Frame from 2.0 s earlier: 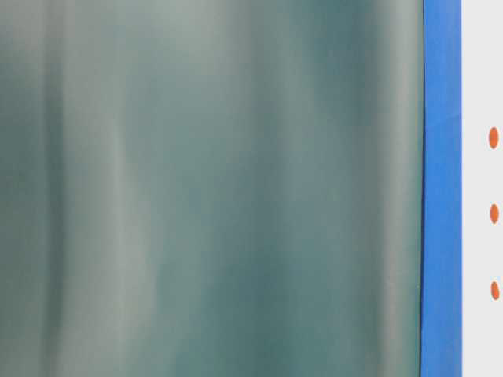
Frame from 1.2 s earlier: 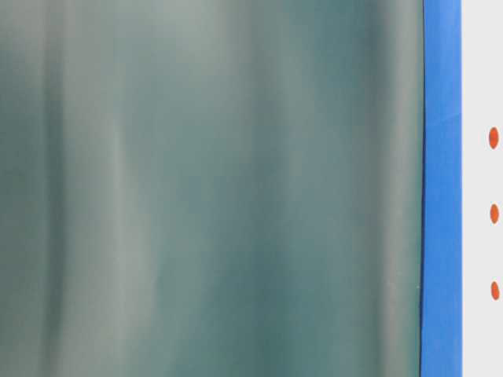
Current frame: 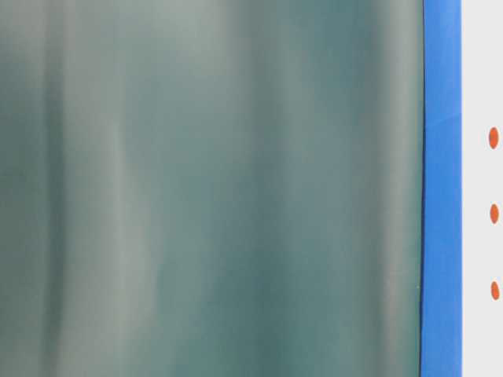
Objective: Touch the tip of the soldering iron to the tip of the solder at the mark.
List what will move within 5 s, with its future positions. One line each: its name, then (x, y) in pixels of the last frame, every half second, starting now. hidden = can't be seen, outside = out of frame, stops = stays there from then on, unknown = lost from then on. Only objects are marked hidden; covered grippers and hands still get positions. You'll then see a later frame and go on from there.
red-handled soldering iron: hidden hidden hidden hidden hidden (488, 18) (427, 61) (420, 63) (418, 63) (417, 66) (417, 86)
yellow solder wire: hidden hidden hidden hidden hidden hidden (431, 305) (437, 311) (474, 334) (495, 335) (498, 334)
robot's left gripper: outside outside outside outside outside outside (388, 345) (387, 344) outside outside outside
robot's right gripper: outside outside outside outside outside outside (406, 21) (398, 26) (398, 26) (398, 26) (396, 51)

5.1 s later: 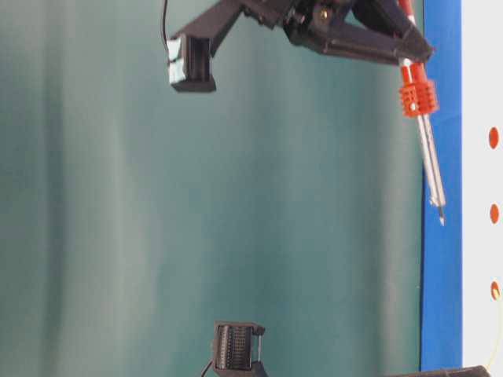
red-handled soldering iron: (417, 91) (435, 117) (452, 144) (459, 153) (460, 152) (460, 152) (460, 152) (460, 152) (460, 152) (459, 151) (417, 109)
yellow solder wire: (498, 334) (498, 334) (498, 334) (498, 334) (498, 334) (498, 334) (498, 334) (494, 336) (483, 342) (458, 352) (458, 352)
robot's right gripper: (397, 60) (416, 117) (435, 138) (438, 136) (440, 134) (439, 135) (439, 134) (438, 135) (439, 134) (439, 135) (397, 87)

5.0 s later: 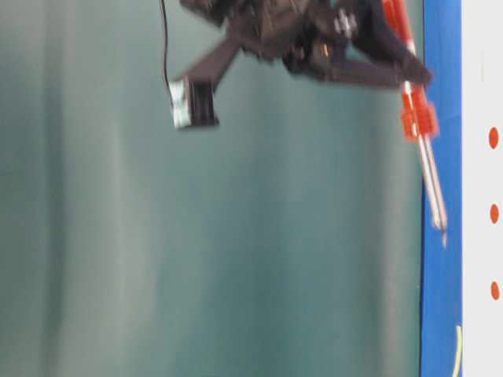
red-handled soldering iron: (417, 110) (417, 69) (417, 69) (421, 69) (437, 75) (453, 80) (463, 83) stops
yellow solder wire: (458, 352) (453, 347) (435, 322) (456, 296) (464, 299) (472, 301) (477, 303) stops
robot's left gripper: outside outside (379, 374) (425, 305) (447, 306) stops
robot's right gripper: (397, 89) (395, 34) (395, 34) (398, 33) (404, 33) (431, 50) (444, 57) stops

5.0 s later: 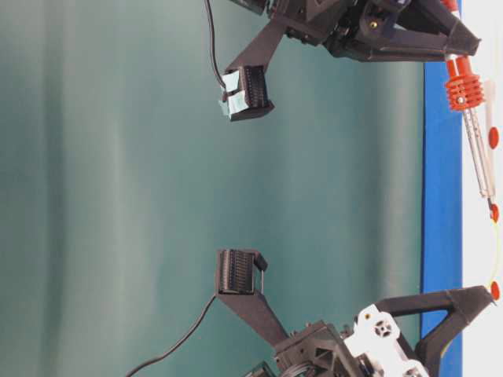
red-handled soldering iron: (463, 83) (463, 83) (460, 82) (444, 67) (419, 33) (428, 31) (436, 30) (444, 29) (452, 28) (468, 31) (469, 33)
yellow solder wire: (477, 303) (453, 306) (435, 310) (435, 313) (434, 306) (425, 275) (429, 262) (439, 258) (450, 254) (454, 254) (454, 254)
robot's left gripper: (448, 307) (448, 306) (391, 348) (390, 351) (390, 351) (387, 289) (439, 224) (450, 222) stops
robot's right gripper: (444, 56) (444, 56) (444, 57) (417, 35) outside outside outside outside outside outside outside

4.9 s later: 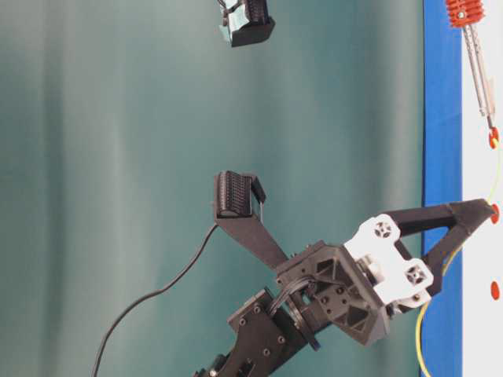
yellow solder wire: (454, 254) (454, 254) (454, 254) (455, 254) (455, 254) (445, 266) (427, 285) hidden hidden hidden hidden
robot's left gripper: (449, 219) (449, 219) (449, 219) (450, 220) (450, 220) (431, 231) (396, 284) (397, 291) (409, 304) outside outside

